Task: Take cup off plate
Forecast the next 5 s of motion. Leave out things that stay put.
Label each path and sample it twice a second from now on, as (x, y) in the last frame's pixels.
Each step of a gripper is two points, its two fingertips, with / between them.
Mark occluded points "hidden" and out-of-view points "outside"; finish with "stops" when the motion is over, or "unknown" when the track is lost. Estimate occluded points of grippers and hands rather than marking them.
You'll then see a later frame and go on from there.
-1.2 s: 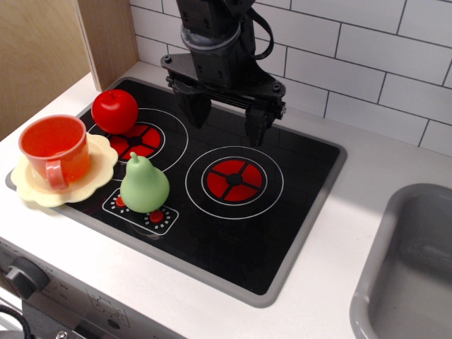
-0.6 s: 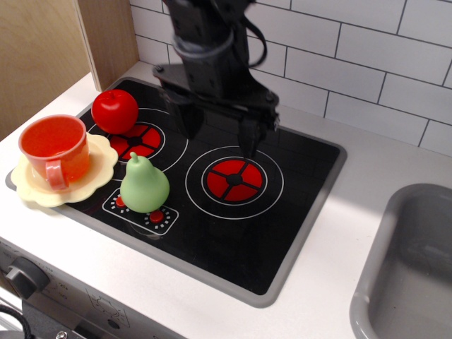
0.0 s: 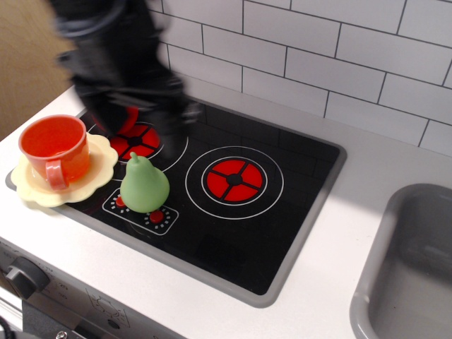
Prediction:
red-orange cup: (56, 150) (56, 150) (56, 150) (56, 150) (56, 150) (59, 146) (60, 118) (125, 99) (203, 100) (229, 119) (244, 123)
black robot gripper: (112, 134)/(173, 155) (28, 161)/(88, 179) (15, 181)/(81, 186) (19, 196)/(86, 195) (35, 208)/(100, 203) (50, 194)/(83, 190) (52, 167)/(78, 165) (126, 146)/(151, 142) (211, 144)/(238, 139) (239, 166)/(263, 161) (257, 169)/(279, 165)

